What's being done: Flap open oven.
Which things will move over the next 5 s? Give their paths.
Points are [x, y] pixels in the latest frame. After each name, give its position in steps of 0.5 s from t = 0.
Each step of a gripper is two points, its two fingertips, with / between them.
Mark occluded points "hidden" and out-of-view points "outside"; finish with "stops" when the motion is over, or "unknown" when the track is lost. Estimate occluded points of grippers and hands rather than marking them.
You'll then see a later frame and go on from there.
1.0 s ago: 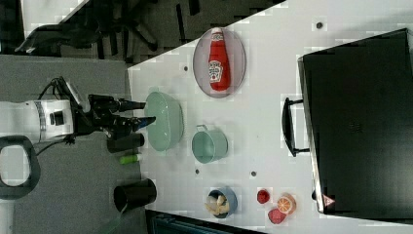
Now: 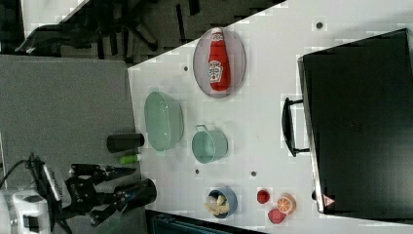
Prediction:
oven door with black handle: [305, 126] [305, 126] [305, 126] [305, 126] [305, 126] [305, 126] [305, 126] [303, 126] [302, 125] [297, 125] [292, 124]
robot gripper: [136, 170]/[148, 184] [157, 165]/[164, 174] [186, 157]/[191, 163] [228, 145]/[234, 150] [266, 135]/[273, 138] [277, 131]/[285, 132] [288, 127]/[297, 126] [289, 126]/[297, 124] [287, 125]/[294, 124] [282, 129]/[287, 127] [277, 133]/[280, 132]

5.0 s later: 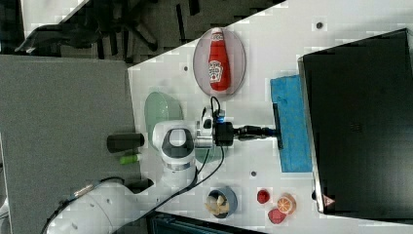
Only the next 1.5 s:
robot gripper: [276, 134]/[279, 133] [278, 135]/[281, 134] [272, 135]/[276, 134] [198, 118]/[203, 121]

